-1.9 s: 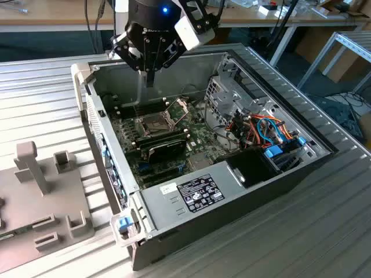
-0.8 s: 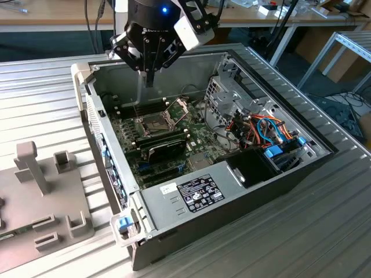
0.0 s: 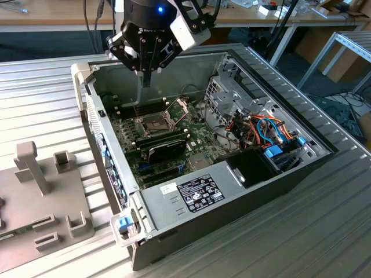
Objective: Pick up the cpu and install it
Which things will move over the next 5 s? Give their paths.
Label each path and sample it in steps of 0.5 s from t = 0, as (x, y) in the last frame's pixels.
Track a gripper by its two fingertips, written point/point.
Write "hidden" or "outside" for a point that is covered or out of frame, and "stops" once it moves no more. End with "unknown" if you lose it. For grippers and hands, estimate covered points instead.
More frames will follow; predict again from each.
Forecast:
gripper: (144, 84)/(144, 84) (141, 84)/(140, 84) (137, 85)/(137, 85) (134, 85)/(134, 85) (132, 86)/(131, 86) (129, 86)/(128, 86) (125, 87)/(125, 87) (123, 87)/(123, 87) stops

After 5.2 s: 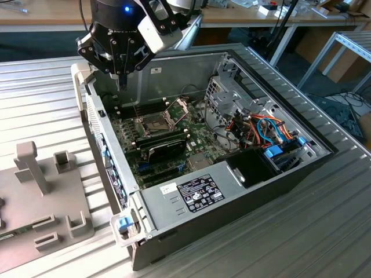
gripper: (121, 87)/(120, 87) (119, 88)/(118, 88) (116, 88)/(116, 88) (115, 88)/(115, 88) (114, 88)/(114, 88) (114, 88)/(113, 88) (113, 89)/(112, 89) (113, 89)/(112, 89) (112, 89)/(112, 89) (109, 89)/(109, 89) (106, 90)/(106, 90)

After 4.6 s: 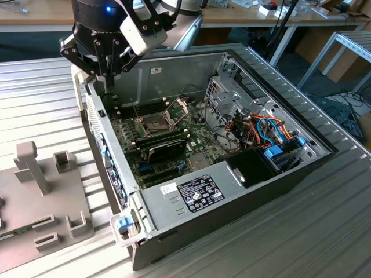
gripper: (109, 89)/(108, 89) (106, 90)/(105, 90) (103, 90)/(102, 90) (103, 90)/(102, 90) (102, 90)/(101, 90) (99, 91)/(98, 91) (94, 91)/(94, 91) (89, 92)/(89, 92) (86, 93)/(86, 93) stops

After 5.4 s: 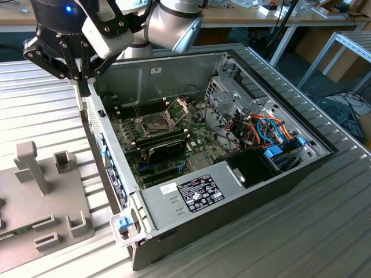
gripper: (83, 93)/(83, 93) (83, 93)/(83, 93) (82, 93)/(82, 93) (80, 94)/(79, 94) (77, 94)/(77, 94) (75, 94)/(74, 94) (72, 95)/(72, 95) (70, 95)/(70, 95) (68, 95)/(67, 95) stops

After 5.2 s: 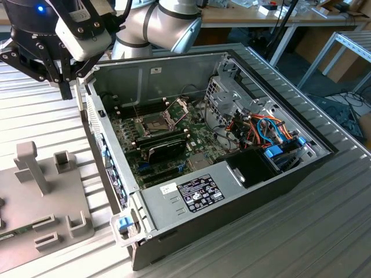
gripper: (66, 96)/(66, 96) (65, 96)/(65, 96) (64, 96)/(64, 96) (64, 96)/(63, 96) (62, 96)/(62, 96) (62, 96)/(61, 96) (60, 97)/(59, 97) (54, 97)/(54, 97) (47, 98)/(47, 98) (41, 99)/(40, 99) (34, 100)/(34, 100)

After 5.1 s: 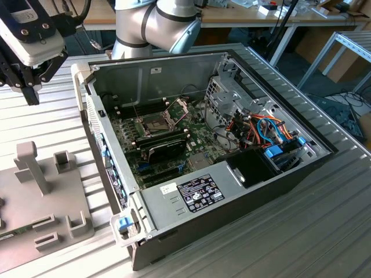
gripper: (34, 100)/(33, 101) (31, 101)/(30, 101) (29, 101)/(29, 101) (29, 101)/(28, 101) (27, 101)/(27, 101) (25, 102)/(24, 102) (19, 103)/(19, 103) (18, 103)/(17, 103) (17, 103)/(16, 103) (14, 103)/(14, 103) (10, 104)/(10, 104)

